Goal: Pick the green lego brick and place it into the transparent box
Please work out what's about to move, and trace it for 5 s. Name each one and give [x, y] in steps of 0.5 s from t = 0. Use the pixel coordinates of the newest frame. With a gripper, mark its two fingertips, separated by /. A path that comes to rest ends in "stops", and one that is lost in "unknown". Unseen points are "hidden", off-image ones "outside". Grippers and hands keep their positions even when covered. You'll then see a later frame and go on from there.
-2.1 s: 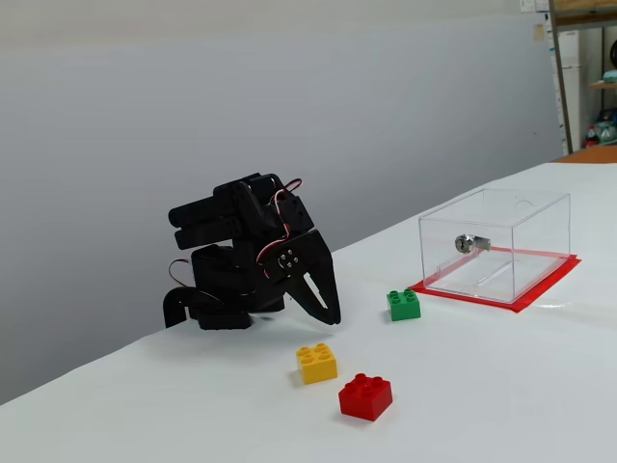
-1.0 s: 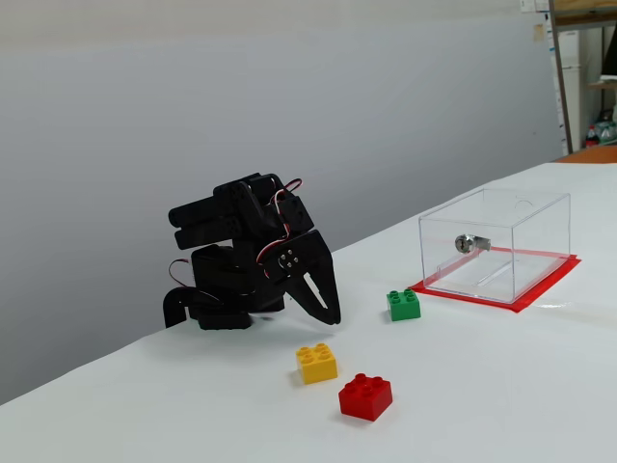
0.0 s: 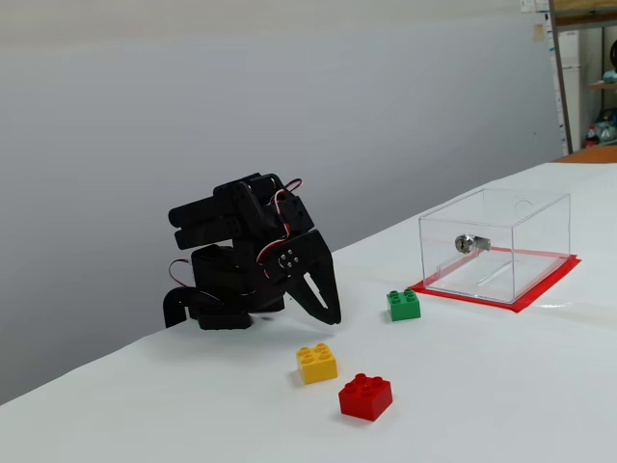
green lego brick: [404, 306] [404, 306] [404, 306] [404, 306] [404, 306] [404, 306] [404, 306] [404, 306] [404, 306] [403, 302] [421, 263]
gripper: [336, 326]/[336, 326] [342, 319]/[342, 319] [355, 292]/[355, 292] [368, 288]/[368, 288] [391, 283]/[391, 286] [399, 286]/[405, 301] [398, 286]/[407, 302] [400, 291]/[411, 307] [402, 301]/[414, 319] [405, 303]/[411, 313] [421, 279]/[426, 286]

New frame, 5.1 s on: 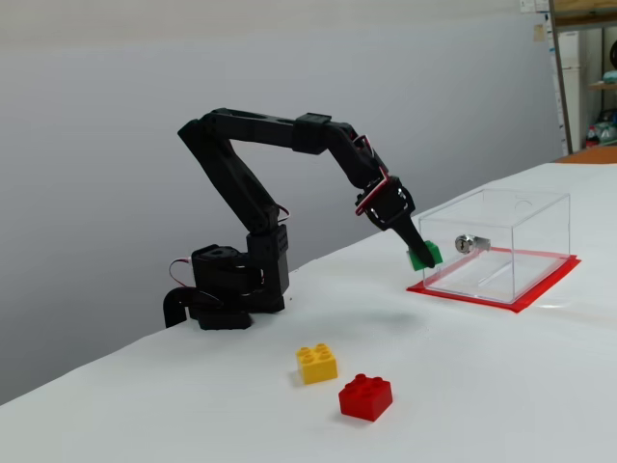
green lego brick: [425, 256] [426, 183] [438, 159] [471, 173] [483, 205] [499, 267] [520, 271] stops
gripper: [426, 263]/[432, 269] [435, 198]/[437, 201] [437, 172]/[445, 175] [461, 184]/[473, 187] [467, 198]/[479, 201] [467, 197]/[486, 202] [467, 197]/[474, 199] [456, 184]/[456, 184] [451, 140]/[451, 140] [388, 157]/[388, 157] [359, 204]/[359, 204]

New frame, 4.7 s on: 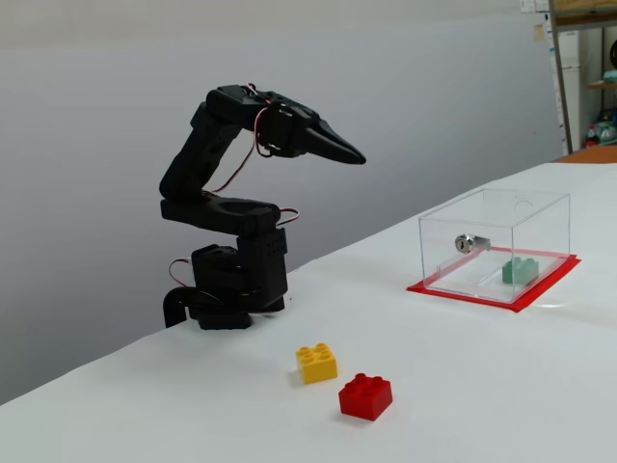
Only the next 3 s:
gripper: [369, 175]/[369, 175] [364, 218]/[364, 218] [374, 279]/[374, 279] [349, 319]/[349, 319] [329, 328]/[329, 328] stops

